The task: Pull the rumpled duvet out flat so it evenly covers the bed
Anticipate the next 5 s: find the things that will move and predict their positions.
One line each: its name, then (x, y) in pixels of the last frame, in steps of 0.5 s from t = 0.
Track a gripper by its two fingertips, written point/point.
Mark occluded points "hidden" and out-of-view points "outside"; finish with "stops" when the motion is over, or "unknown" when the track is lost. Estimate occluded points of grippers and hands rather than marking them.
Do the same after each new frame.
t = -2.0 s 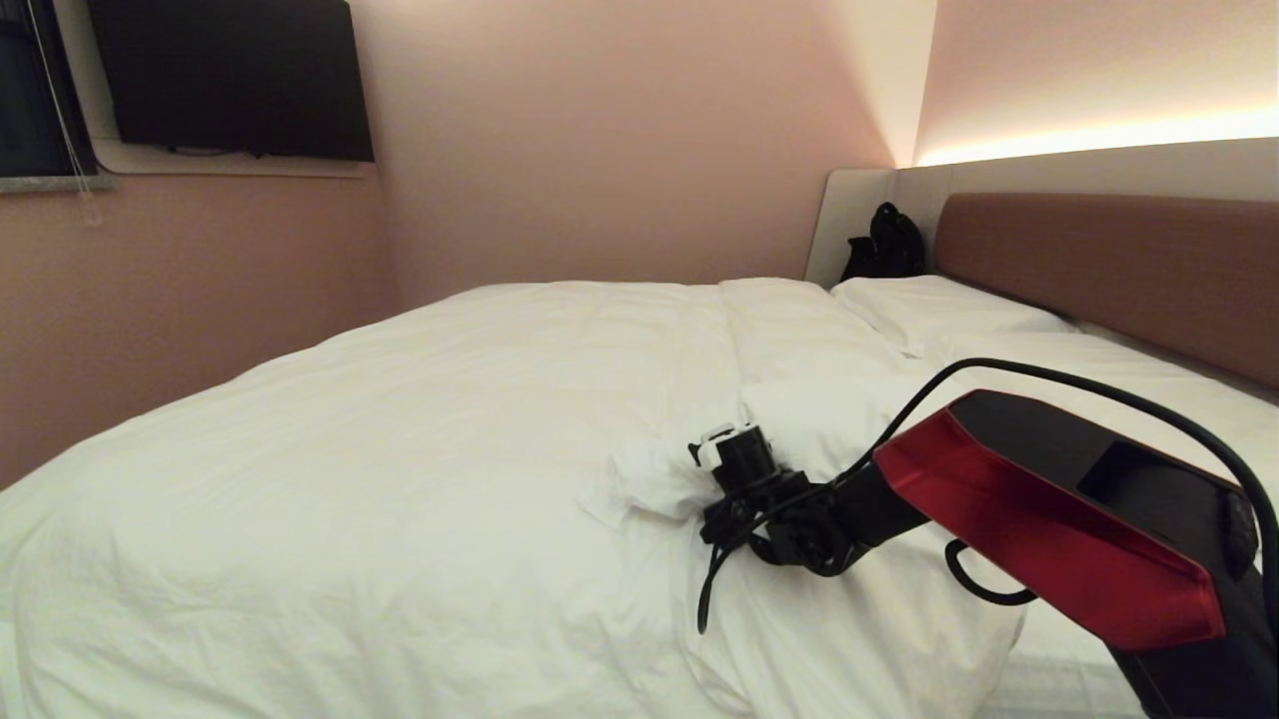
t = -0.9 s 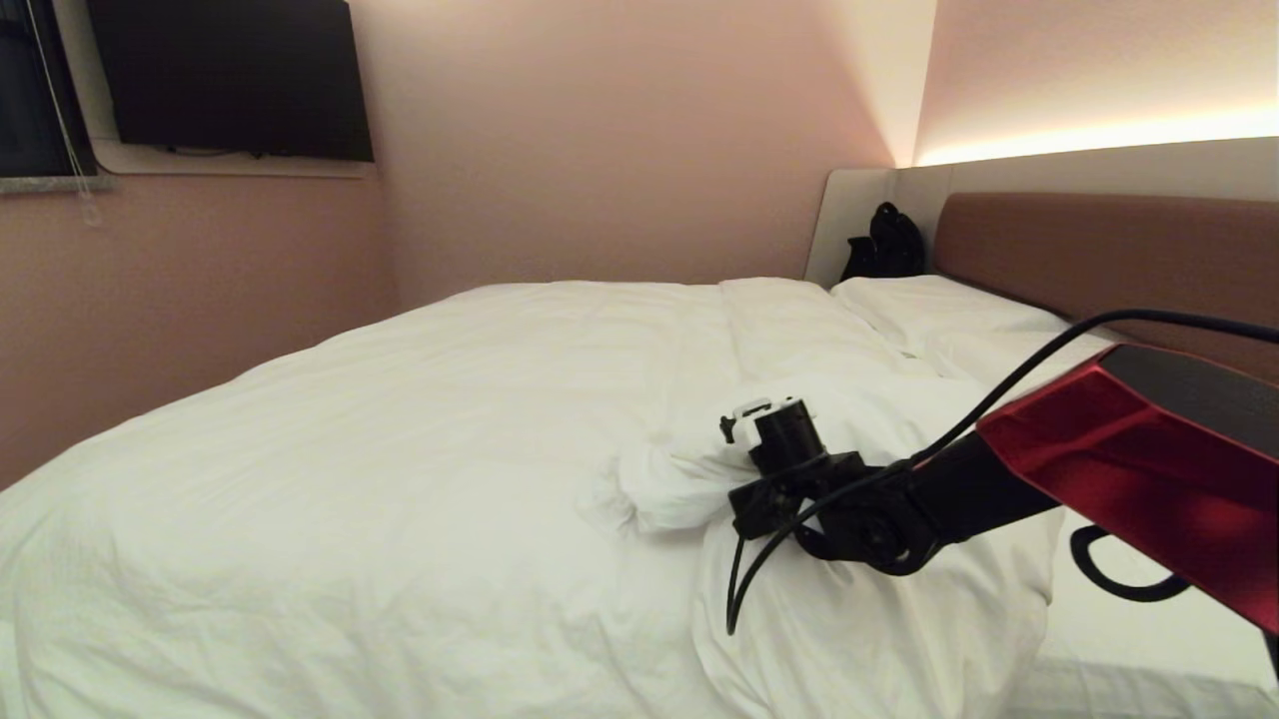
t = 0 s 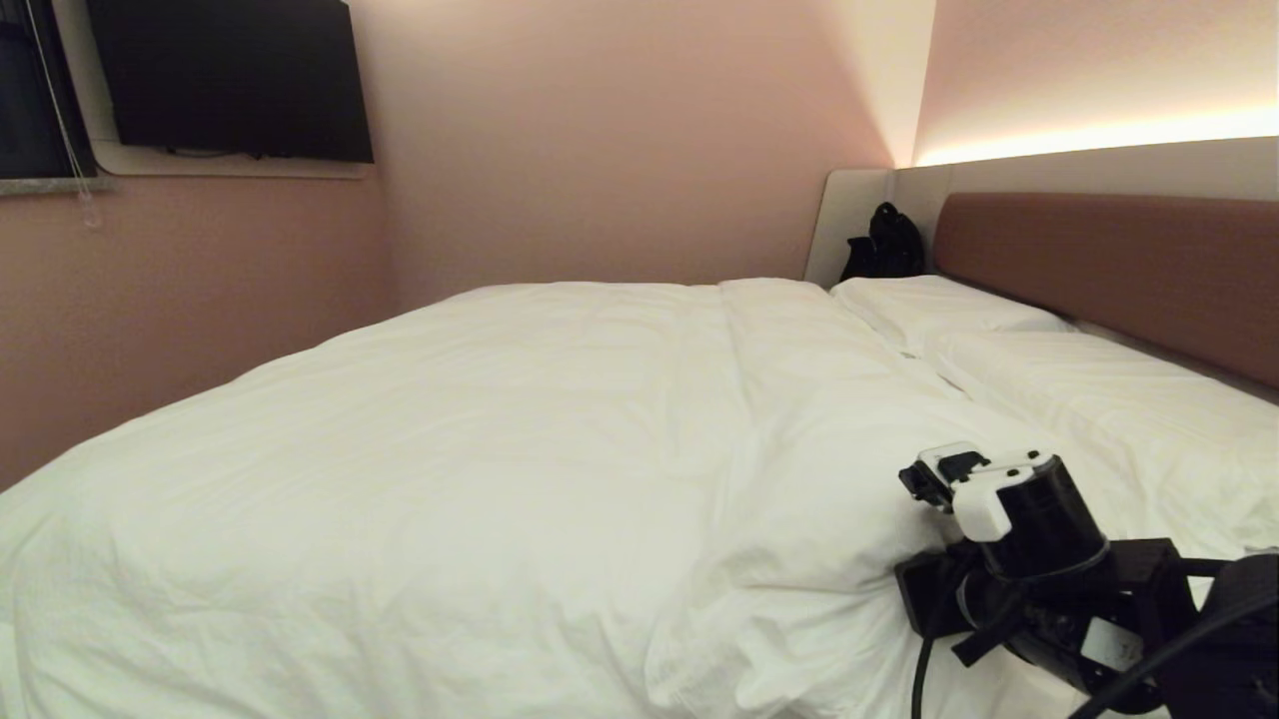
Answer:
robot's right gripper: (945, 536)/(947, 535) (985, 557)/(986, 557) (1034, 605)/(1036, 605) (1059, 644)/(1103, 638) (1097, 696)/(1204, 684) (1198, 681)/outside outside outside (1162, 661)/outside (1034, 598)/(1171, 598) (1031, 582)/(1160, 588)

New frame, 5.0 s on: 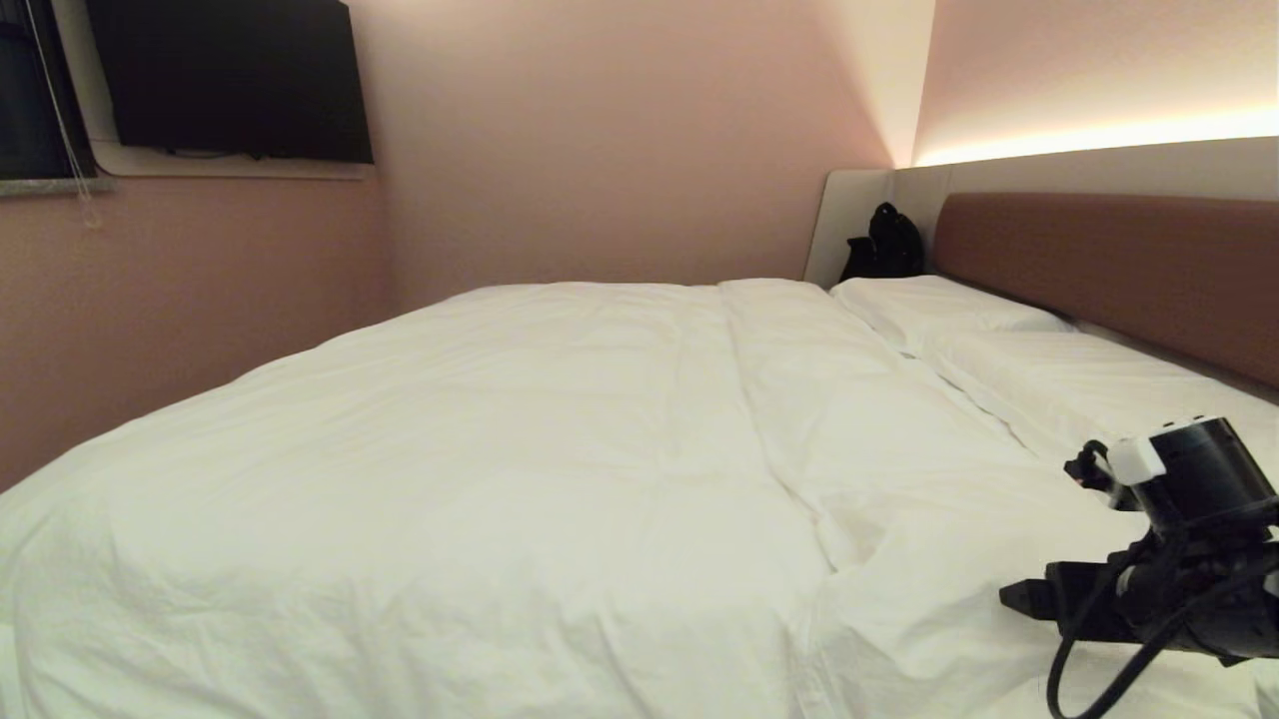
robot's right gripper: (1031, 582)/(1160, 588) (1117, 626)/(1156, 628) (1129, 714)/(1129, 714) outside outside outside (1179, 601)/(1179, 601) outside outside outside outside

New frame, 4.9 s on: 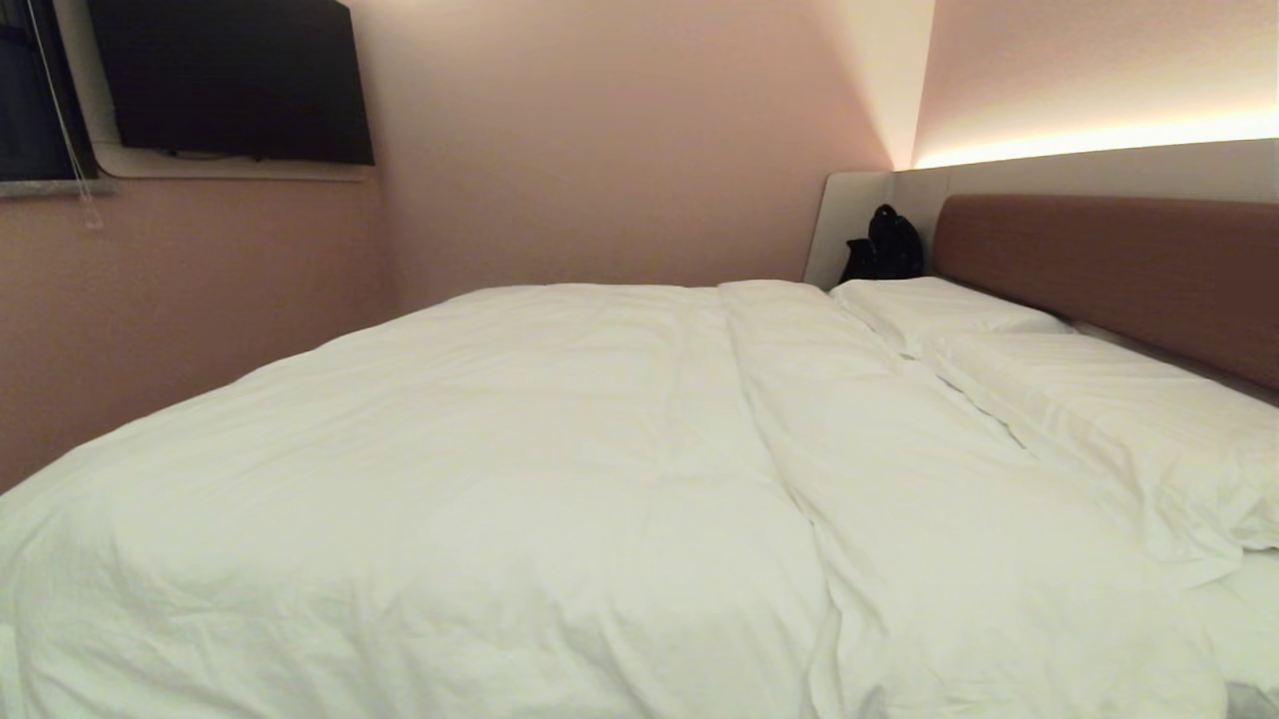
white duvet: (596, 517) (596, 517) (596, 517) (596, 517) (636, 516) (679, 514) (721, 511) (761, 509) (799, 509) (835, 509) (869, 509)

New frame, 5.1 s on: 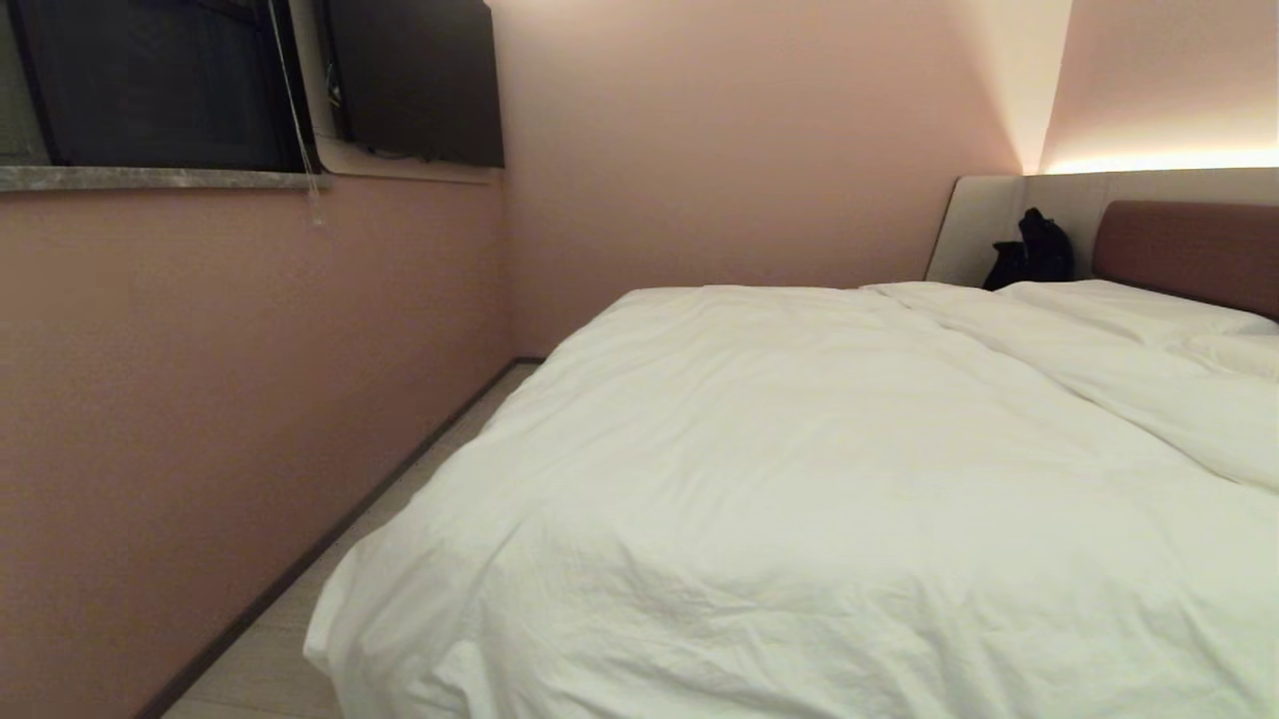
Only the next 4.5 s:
white duvet: (873, 509) (903, 509) (929, 509) (950, 509) (969, 509) (978, 506) stops

